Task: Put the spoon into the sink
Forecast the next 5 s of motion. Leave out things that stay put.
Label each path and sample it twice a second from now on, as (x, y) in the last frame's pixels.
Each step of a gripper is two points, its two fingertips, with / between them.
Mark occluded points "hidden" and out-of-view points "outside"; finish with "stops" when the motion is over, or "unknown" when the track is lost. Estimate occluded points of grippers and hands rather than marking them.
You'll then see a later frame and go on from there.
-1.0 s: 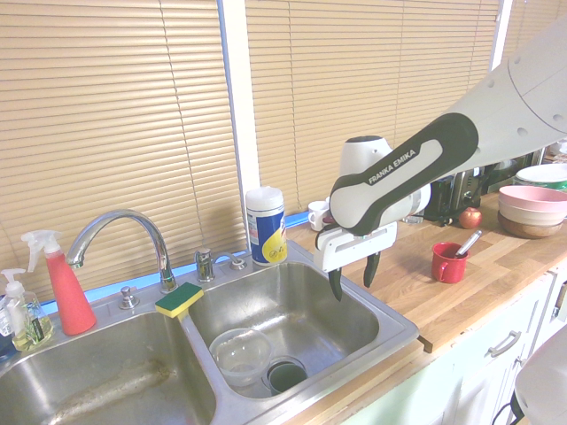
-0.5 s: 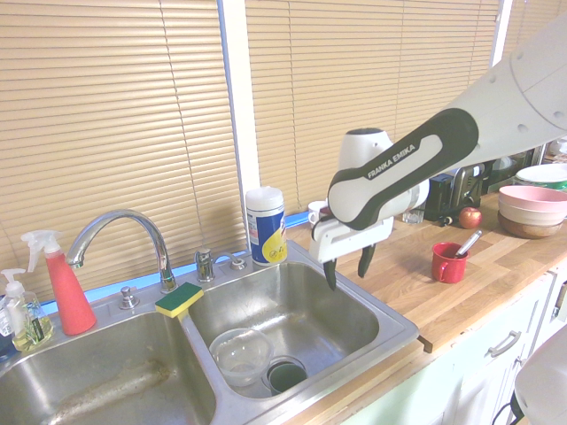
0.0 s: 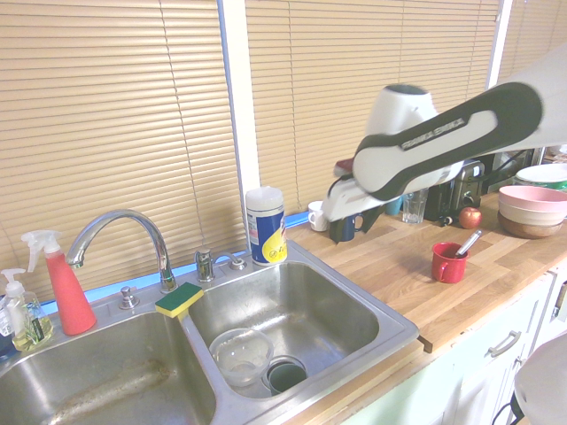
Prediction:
metal spoon: (460, 253) (460, 253) (460, 253) (460, 253) (460, 253) (460, 253) (460, 253) (461, 254) (458, 250) (460, 235) (470, 214)
robot gripper: (337, 243)/(364, 232) (380, 218)/(407, 209) (440, 225)/(464, 215) (460, 227)/(476, 213) (464, 236)/(477, 221) (464, 247)/(475, 232) (469, 248)/(476, 237) (474, 251)/(478, 244) (470, 249)/(475, 242) (470, 228)/(474, 222) (483, 205)/(486, 200)

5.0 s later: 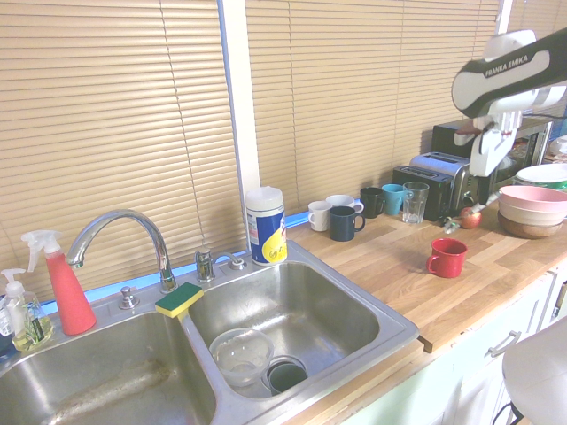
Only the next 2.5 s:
metal spoon: (470, 214) (413, 253) (356, 291) (312, 325) (318, 333) (323, 335)
robot gripper: (483, 205)/(486, 200) (423, 243)/(427, 238) (363, 282)/(367, 276) (315, 315)/(320, 308) (320, 324)/(324, 317) (323, 326)/(327, 320)

